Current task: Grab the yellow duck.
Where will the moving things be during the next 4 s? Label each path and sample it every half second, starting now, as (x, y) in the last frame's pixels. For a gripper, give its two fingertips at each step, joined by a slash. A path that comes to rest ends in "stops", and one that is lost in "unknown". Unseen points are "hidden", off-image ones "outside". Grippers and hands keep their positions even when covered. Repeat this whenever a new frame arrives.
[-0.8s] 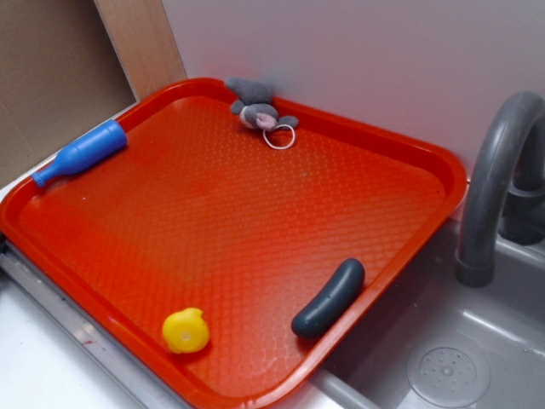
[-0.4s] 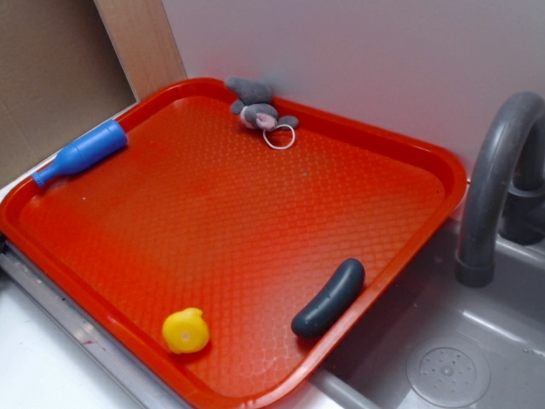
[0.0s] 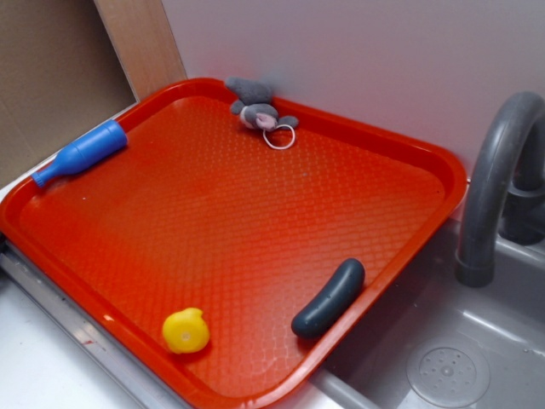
yellow rubber duck: (186, 331) (186, 331) (186, 331) (186, 331) (185, 335) (185, 340) (168, 331) (97, 200) (30, 95)
black robot gripper: outside (44, 92)/(75, 99) (83, 175)/(125, 200) (125, 259)/(172, 309) (151, 296)/(198, 355) (171, 320)/(215, 380) (158, 313)/(194, 365) (87, 184)/(118, 218) (20, 80)/(49, 107)

